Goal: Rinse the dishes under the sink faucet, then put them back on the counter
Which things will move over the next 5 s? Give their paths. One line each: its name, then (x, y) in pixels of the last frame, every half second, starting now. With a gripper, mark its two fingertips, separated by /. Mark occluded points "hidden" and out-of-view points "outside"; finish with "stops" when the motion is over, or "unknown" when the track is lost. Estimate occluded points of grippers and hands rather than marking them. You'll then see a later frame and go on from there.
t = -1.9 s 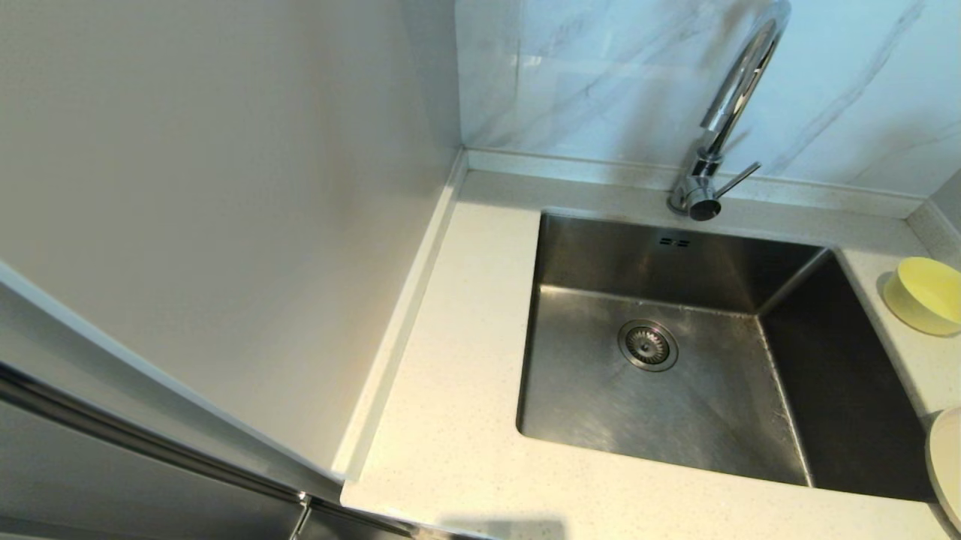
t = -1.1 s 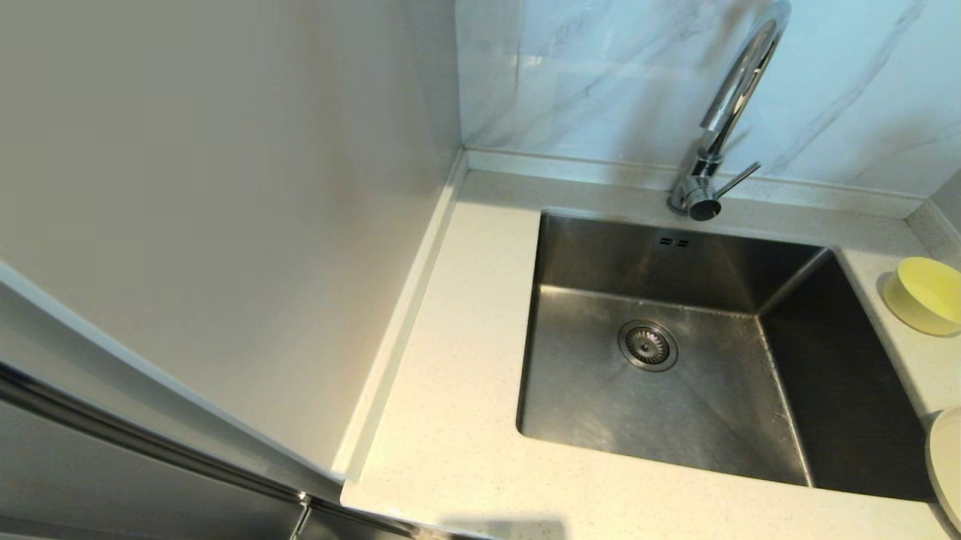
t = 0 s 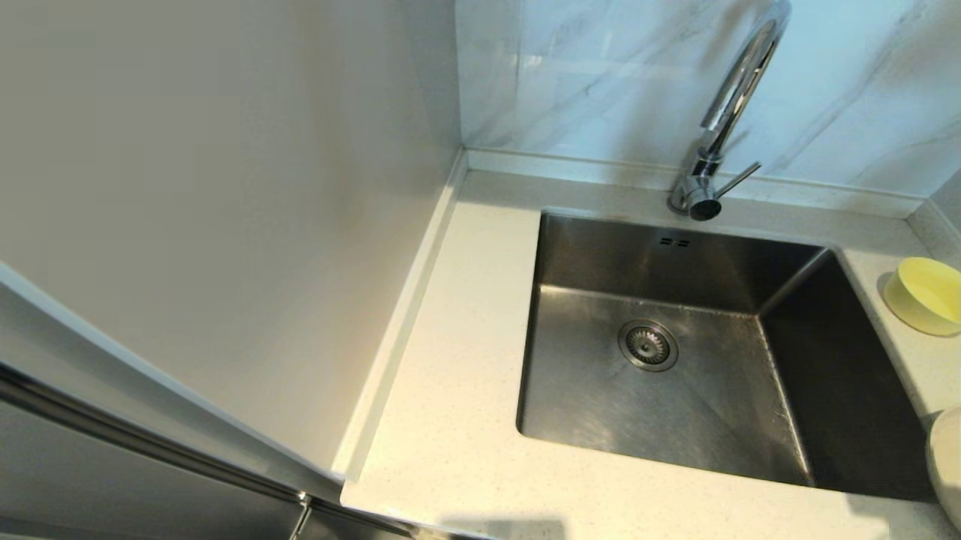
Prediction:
robot's right gripper: outside outside (858, 67)/(860, 67) (787, 112)/(789, 112) (765, 121)/(767, 121) (790, 126)/(792, 126) (791, 128)/(793, 129) (774, 143)/(776, 144) (760, 142)/(762, 143) (759, 170)/(761, 170) (871, 121)/(873, 121)

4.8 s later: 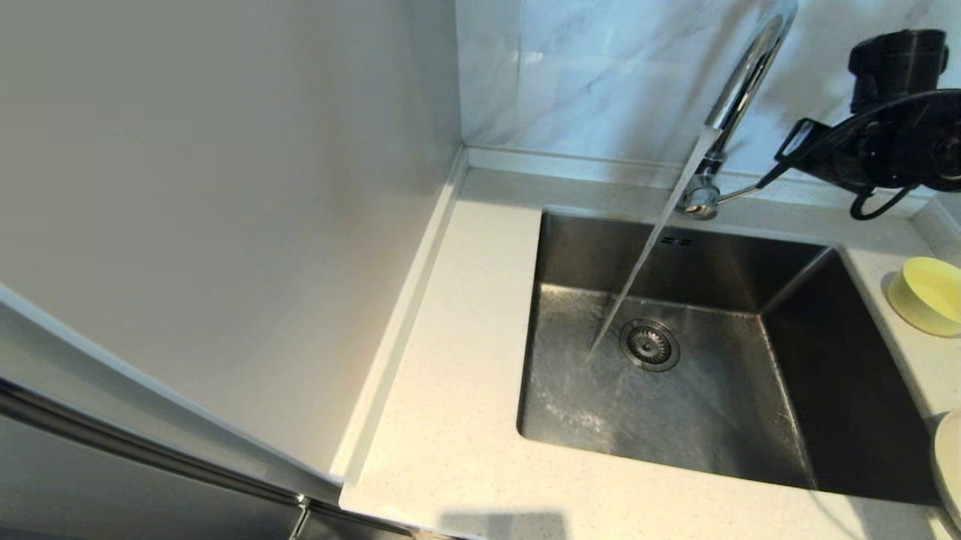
yellow bowl: (929, 295) (929, 295) (929, 295) (929, 295) (929, 295) (930, 296) (931, 296) (936, 300) (909, 296) (837, 284) (794, 285)
robot's right gripper: (807, 145)/(809, 146) (951, 148)/(953, 148) outside (910, 239)/outside (891, 259)/outside (878, 258)/(956, 269) (875, 267)/(954, 279) (904, 274)/(929, 278) (891, 268)/(893, 268) (788, 244)/(790, 245) (776, 243)/(778, 243)

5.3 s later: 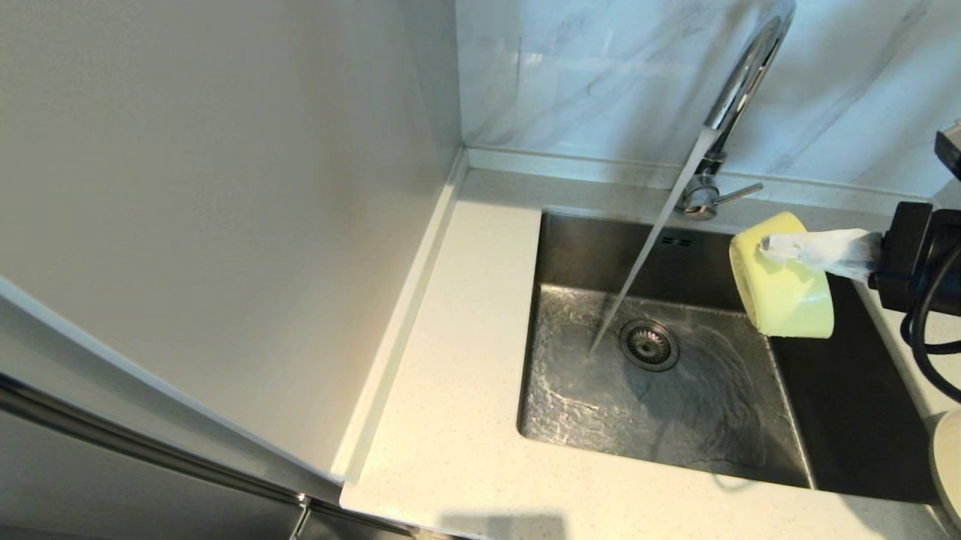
yellow bowl: (781, 278) (724, 261) (702, 266) (682, 273) (665, 278) (660, 278) (648, 299) (635, 281) (651, 280) (674, 283) (697, 286)
robot's right gripper: (764, 224)/(764, 224) (714, 205)/(715, 206) (660, 216)/(661, 217) (647, 228)/(648, 229) (657, 231)/(658, 231) (652, 227)/(653, 227) (629, 266)/(630, 266) (613, 249)/(614, 249) (619, 236)/(620, 236) (630, 239)/(631, 240) (673, 250)/(674, 251)

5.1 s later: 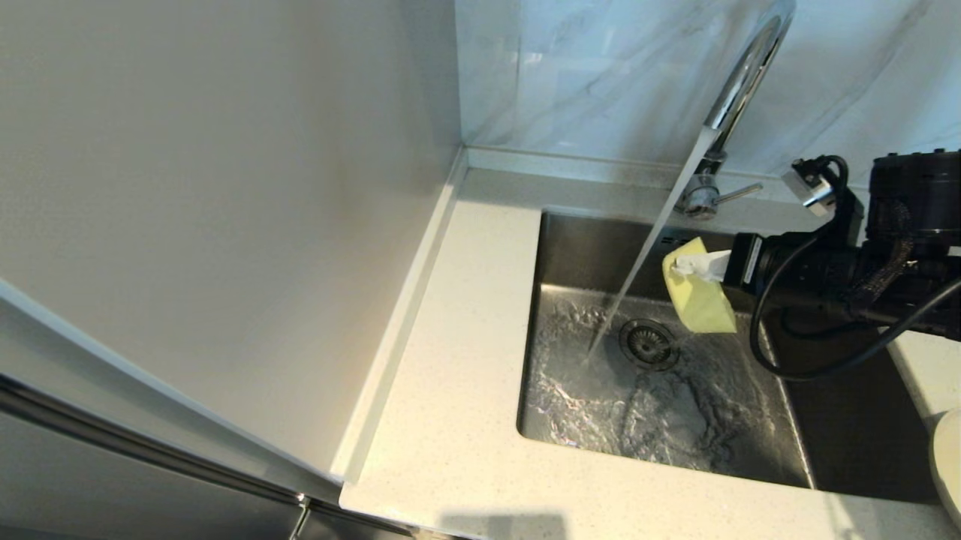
yellow bowl: (700, 287) (759, 270) (760, 288) (780, 282) (804, 271) (828, 261) (863, 268) (898, 275) (925, 274) (939, 268) (947, 274)
robot's right gripper: (680, 245)/(682, 245) (761, 203)/(761, 205) (774, 212)/(773, 214) (801, 187)/(800, 189) (770, 247)/(770, 249) (830, 187)/(830, 189) (837, 289)/(839, 289) (873, 248)/(875, 248) (889, 251)/(891, 251) (905, 241)/(907, 241) (904, 256)/(906, 256)

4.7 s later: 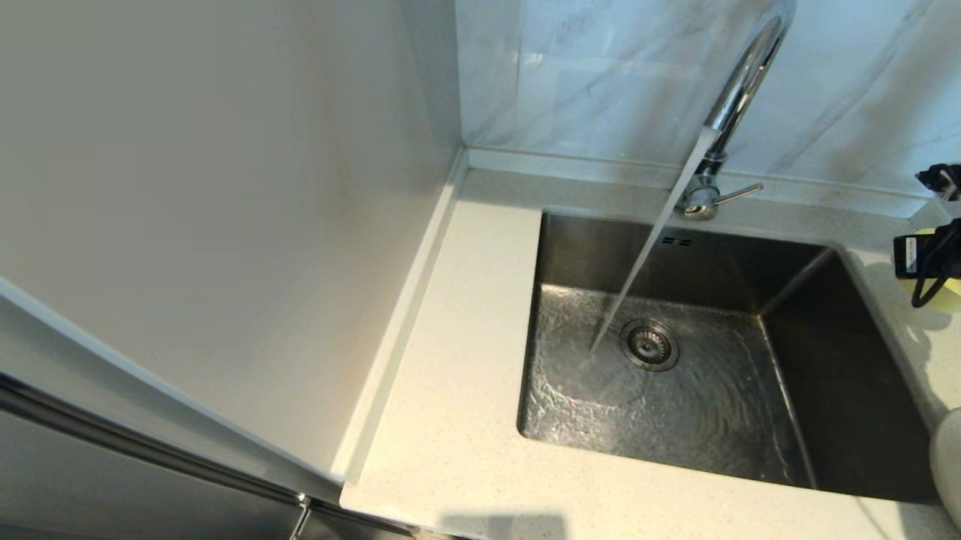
yellow bowl: (944, 268) (949, 280) (944, 287) (939, 295) (935, 300) stops
robot's right gripper: (902, 248)/(904, 248) (908, 259)/(910, 259) (909, 265)/(911, 265) (888, 268)/(936, 269) (888, 257)/(959, 255) (927, 247)/outside outside outside outside outside outside

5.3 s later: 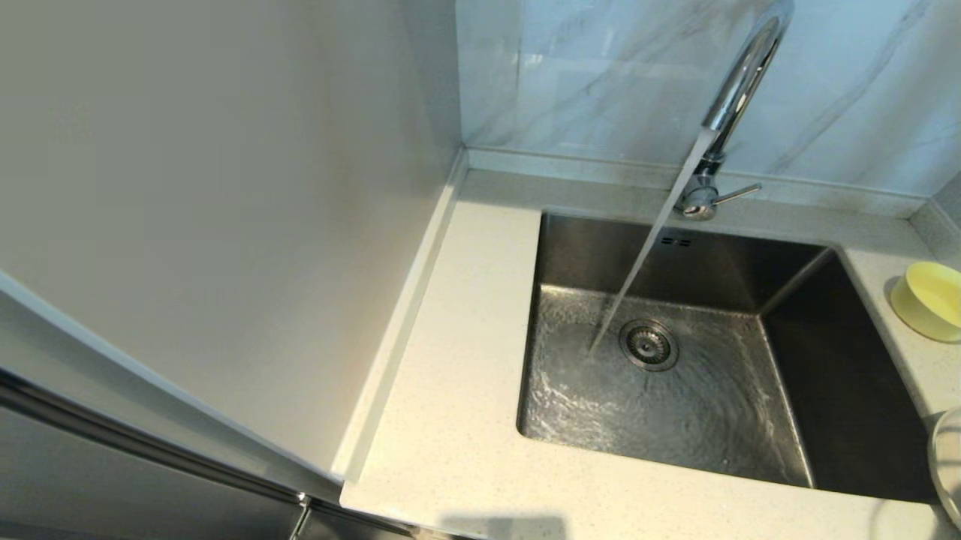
wooden chopsticks: hidden hidden hidden hidden hidden hidden hidden (794, 279) (753, 289) (724, 293) (698, 295)
robot's right gripper: outside outside outside outside outside outside (928, 276)/(939, 274) (777, 255)/(787, 253) (710, 275)/(719, 273) (687, 275)/(695, 273) (690, 271)/(698, 269)

